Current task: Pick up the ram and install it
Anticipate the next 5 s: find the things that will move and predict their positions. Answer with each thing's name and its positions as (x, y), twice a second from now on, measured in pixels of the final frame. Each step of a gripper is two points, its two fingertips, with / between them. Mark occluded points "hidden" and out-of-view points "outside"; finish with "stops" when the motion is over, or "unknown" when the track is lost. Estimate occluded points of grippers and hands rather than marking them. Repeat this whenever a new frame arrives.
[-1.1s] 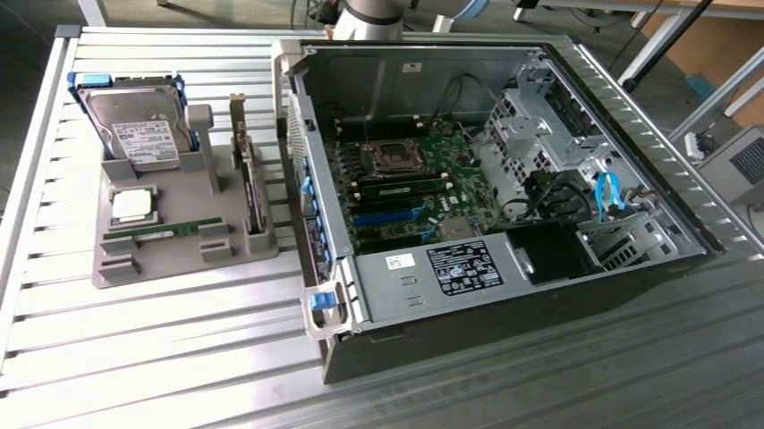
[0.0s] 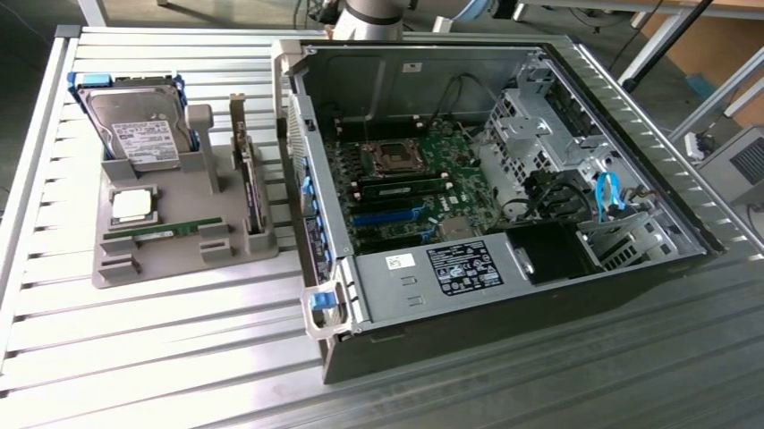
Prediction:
black robot gripper: (501, 18)/(507, 18) (493, 42)/(500, 43) (490, 58)/(497, 59) (487, 75)/(494, 76) (486, 82)/(493, 83) (484, 88)/(491, 89) (481, 98)/(488, 100) (477, 109)/(484, 111) (472, 121)/(479, 122) (468, 130)/(475, 131) (465, 138)/(472, 139)

